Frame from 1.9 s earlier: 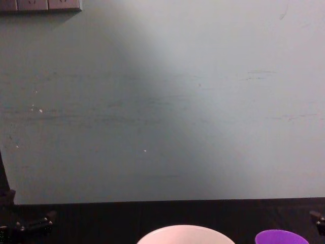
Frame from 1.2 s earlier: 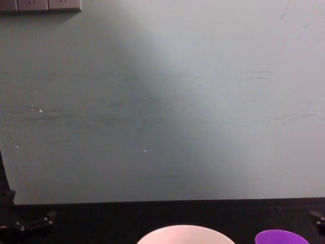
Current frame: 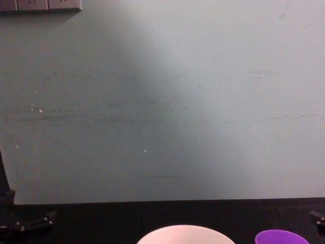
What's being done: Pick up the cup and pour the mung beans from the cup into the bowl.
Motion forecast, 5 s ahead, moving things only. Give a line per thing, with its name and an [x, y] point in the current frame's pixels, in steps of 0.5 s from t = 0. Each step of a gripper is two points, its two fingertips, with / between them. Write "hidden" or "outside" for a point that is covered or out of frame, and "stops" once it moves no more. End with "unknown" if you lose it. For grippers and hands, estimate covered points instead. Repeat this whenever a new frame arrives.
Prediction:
purple cup: [281, 240] [281, 240] [281, 240] [281, 240] [281, 240] [281, 240] [281, 240] [281, 240] [282, 239] [284, 228] [283, 206]
robot's right gripper: [314, 217]/outside [314, 217]/outside [314, 217]/outside [318, 219]/outside outside outside outside outside outside [258, 236]/[282, 219] [255, 186]/[280, 171]

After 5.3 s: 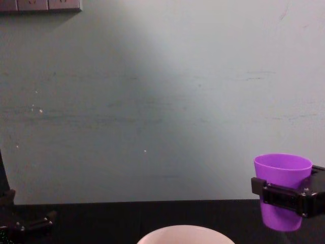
purple cup: [282, 192] [283, 192] [283, 192] [283, 192] [283, 192] [283, 192] [283, 192] [280, 192] [274, 193] [269, 193] hidden
robot's right gripper: [255, 185]/[281, 171] [255, 186]/[281, 171] [255, 186]/[281, 171] [255, 186]/[281, 171] [255, 186]/[281, 171] [255, 186]/[281, 171] [255, 186]/[281, 171] [255, 186]/[281, 171] [255, 186]/[281, 171] [249, 194]/[273, 171] [229, 206]/[247, 171]

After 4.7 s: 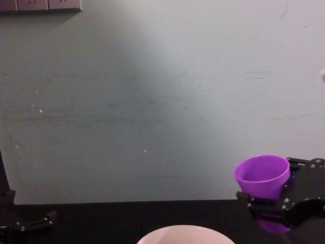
purple cup: [267, 193] hidden hidden hidden hidden [208, 213] [207, 214] [205, 214] [204, 213] [203, 211] [204, 201]
robot's right gripper: [242, 198]/[264, 170] [223, 213]/[237, 174] [213, 225]/[217, 182] [208, 233]/[203, 189] [206, 234]/[195, 191] [204, 235]/[189, 195] [203, 235]/[187, 195] [202, 236]/[185, 196] [204, 235]/[182, 198] [207, 229]/[179, 197] [203, 227]/[175, 195]

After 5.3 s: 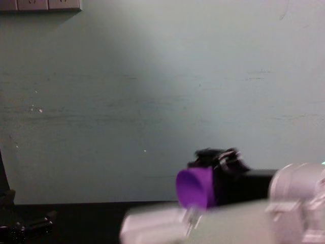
purple cup: [209, 189] [255, 167] [281, 207] [277, 228] [273, 232] [274, 235] [273, 238] stops
robot's right gripper: [205, 208]/[196, 165] [236, 182]/[258, 149] [256, 208]/[283, 195] [250, 224]/[276, 211] [247, 233]/[272, 218] [248, 239]/[273, 225] [246, 242]/[276, 225] [247, 204]/[282, 187] [295, 166]/outside [324, 217]/outside [324, 221]/outside

